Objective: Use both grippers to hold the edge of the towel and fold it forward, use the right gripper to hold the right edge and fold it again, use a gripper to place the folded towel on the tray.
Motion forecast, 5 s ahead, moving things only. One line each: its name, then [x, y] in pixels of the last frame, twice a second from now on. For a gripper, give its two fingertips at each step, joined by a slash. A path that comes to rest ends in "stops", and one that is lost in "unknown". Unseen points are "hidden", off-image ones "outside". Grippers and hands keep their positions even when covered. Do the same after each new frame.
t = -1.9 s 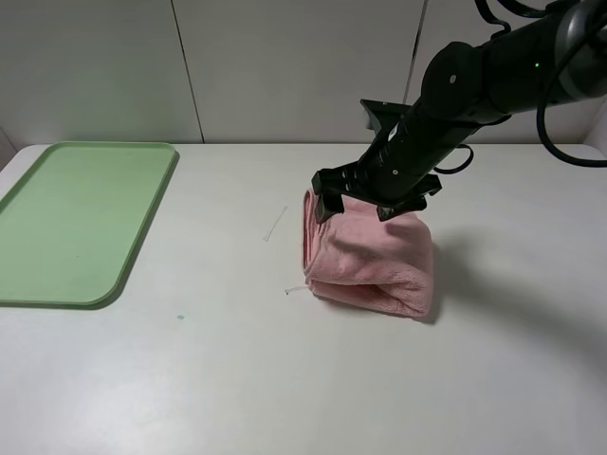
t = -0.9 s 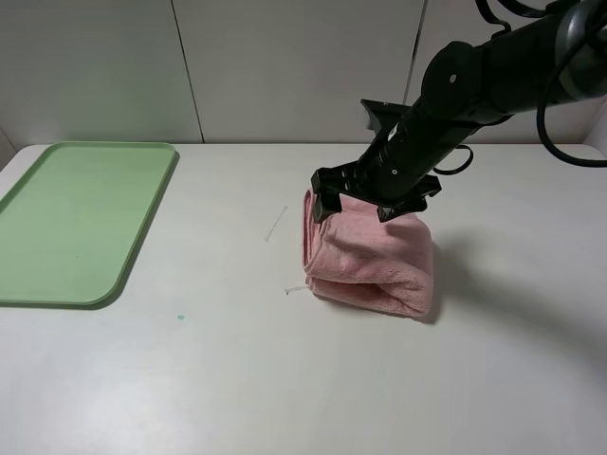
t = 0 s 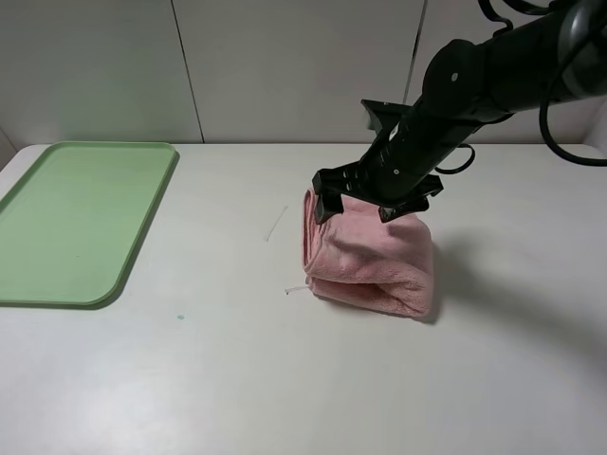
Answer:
right gripper: [320, 224]/[384, 222] [340, 200]/[410, 192] [409, 203]/[489, 193] [478, 208]/[567, 196] [556, 254]/[605, 249] [588, 281]/[605, 281] outside outside outside outside outside

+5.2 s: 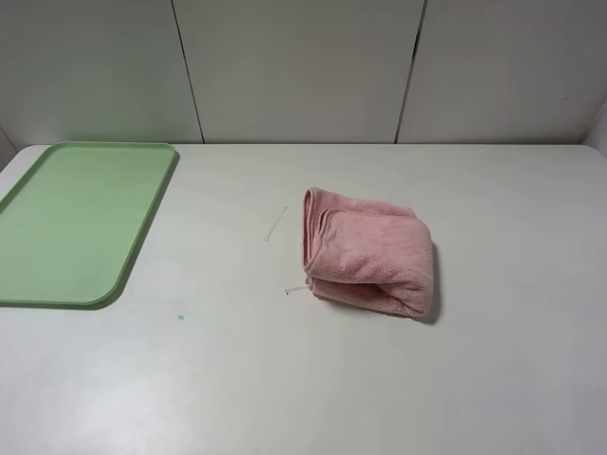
left gripper: outside outside [151, 239]/[73, 253] [209, 232]/[134, 246] [282, 233]/[210, 244] [316, 241]/[249, 249] [339, 248]/[275, 253] [362, 255]/[301, 257] [372, 256]/[314, 255] [360, 261]/[325, 259] [350, 263]/[332, 260]

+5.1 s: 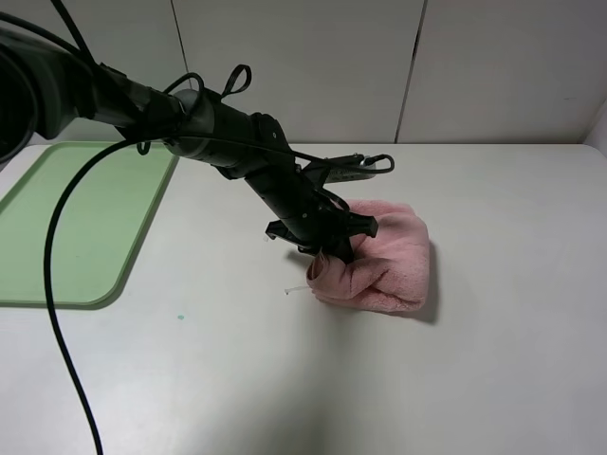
pink towel: [367, 255] [353, 258] [298, 232] [239, 207] [176, 194] [127, 187] [97, 189] [86, 197] [79, 201] [76, 207] [74, 208]
left gripper: [348, 263]/[333, 261] [335, 260]/[319, 258] [281, 229]/[266, 227] [224, 200]/[210, 198] [162, 187]/[147, 186] [111, 181]/[96, 181] [81, 186]/[65, 186] [70, 197]/[55, 196] [70, 198]/[36, 199] [82, 199]/[12, 202] [77, 192]/[4, 195]

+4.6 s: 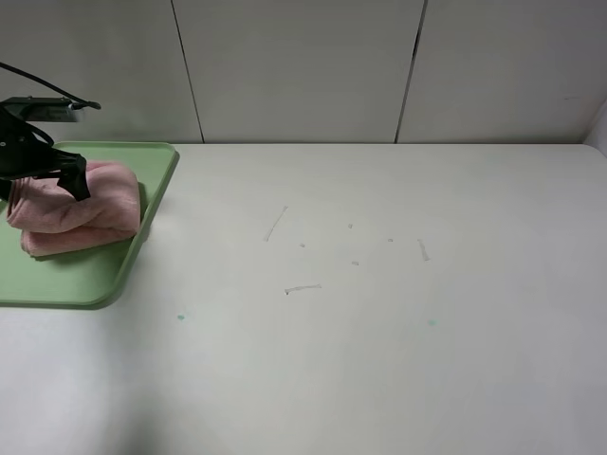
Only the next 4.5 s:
left gripper: [83, 199]/[9, 202] [76, 191]/[3, 194] [59, 181]/[0, 185] [28, 168]/[0, 175] outside outside outside outside outside outside

